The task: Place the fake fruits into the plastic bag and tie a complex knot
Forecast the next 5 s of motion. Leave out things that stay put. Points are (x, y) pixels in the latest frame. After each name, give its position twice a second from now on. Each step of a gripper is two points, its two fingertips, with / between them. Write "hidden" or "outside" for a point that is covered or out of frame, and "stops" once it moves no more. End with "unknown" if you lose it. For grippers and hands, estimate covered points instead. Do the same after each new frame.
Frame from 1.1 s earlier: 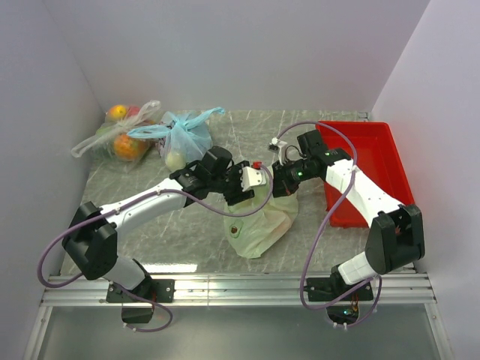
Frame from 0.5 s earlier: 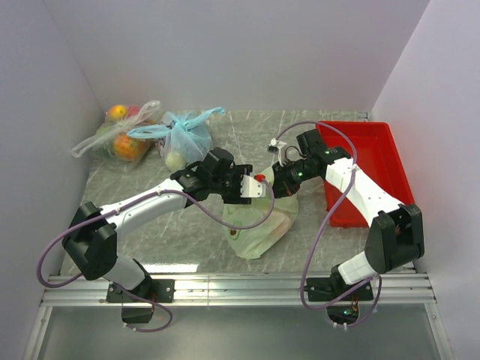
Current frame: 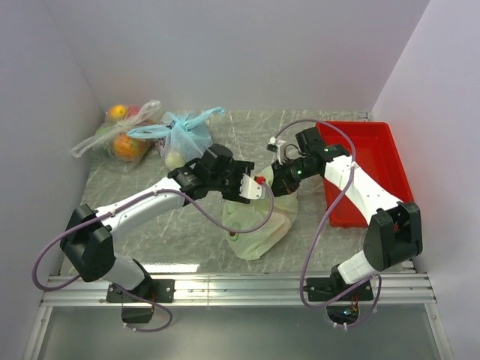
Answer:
pale green plastic bag of fruit: (261, 216) (260, 216) (261, 210) (257, 207) (252, 204) (247, 199) (243, 203) (241, 206) (242, 203) (242, 195) (241, 193)
robot's left gripper: (249, 170)/(246, 190) (252, 185)/(251, 186) (235, 187)/(235, 187) (226, 179)/(226, 179) (217, 180)/(217, 180) (204, 178)/(204, 178) (196, 192)/(197, 193) (195, 181)/(200, 202) (202, 191)/(202, 192) (196, 174)/(196, 174) (191, 188)/(191, 188)
robot's right gripper: (269, 196)/(269, 196) (269, 195)/(269, 195) (282, 184)/(282, 184) (286, 180)/(286, 180) (283, 184)/(283, 184) (304, 181)/(304, 181) (293, 206)/(293, 206) (280, 193)/(290, 177) (280, 206)/(283, 200) (291, 185)/(291, 185) (291, 197)/(291, 197)

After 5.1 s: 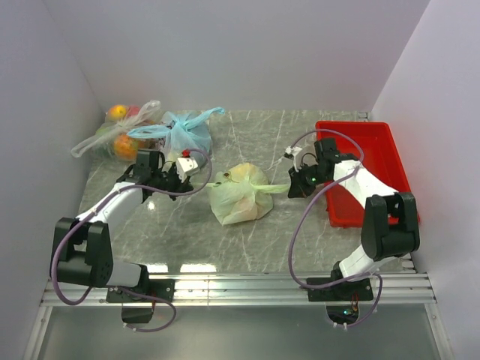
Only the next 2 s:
pale green plastic bag of fruit: (241, 194) (244, 155) (246, 142) (246, 146) (247, 150)
robot's left gripper: (192, 188)/(192, 188) (201, 132)/(201, 132) (206, 141)/(208, 143) (190, 117)/(209, 132) (172, 141)/(195, 151)
robot's right gripper: (291, 196)/(291, 196) (295, 142)/(295, 142) (294, 163)/(296, 162) (289, 144)/(305, 134) (272, 178)/(290, 168)

